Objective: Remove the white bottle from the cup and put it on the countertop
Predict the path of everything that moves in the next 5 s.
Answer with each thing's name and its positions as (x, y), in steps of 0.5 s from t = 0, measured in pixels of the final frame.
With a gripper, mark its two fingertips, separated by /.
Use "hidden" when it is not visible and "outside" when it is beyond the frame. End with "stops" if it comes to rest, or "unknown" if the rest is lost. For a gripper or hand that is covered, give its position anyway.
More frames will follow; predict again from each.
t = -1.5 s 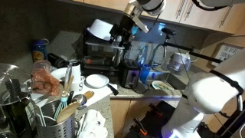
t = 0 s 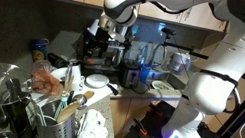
white bottle with black lid: (76, 75) (76, 75) (76, 75) (76, 75) (76, 75) (76, 75) (76, 75) (76, 75) (75, 72) (73, 65) (69, 57)
gripper: (99, 57)/(90, 57) (87, 59)/(77, 59) (80, 60)/(70, 61) (79, 57)/(70, 59) (80, 58)/(71, 61) (79, 60)/(71, 63) (79, 62)/(71, 65) (78, 62)/(72, 65) (77, 59)/(71, 61) (76, 50)/(69, 51) (73, 41)/(66, 41)

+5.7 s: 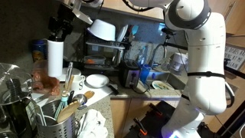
white bottle with black lid: (56, 57) (52, 68) (52, 77) (54, 85) (57, 87) (59, 89) (60, 91) stops
gripper: (62, 40)/(53, 39) (57, 50)/(48, 50) (56, 59)/(47, 60) (59, 67)/(50, 69) (62, 69)/(54, 72) (63, 71)/(56, 75) (65, 74)/(58, 79) (65, 74)/(58, 80) (67, 72)/(57, 78) (75, 60)/(65, 65) (93, 53)/(84, 56)

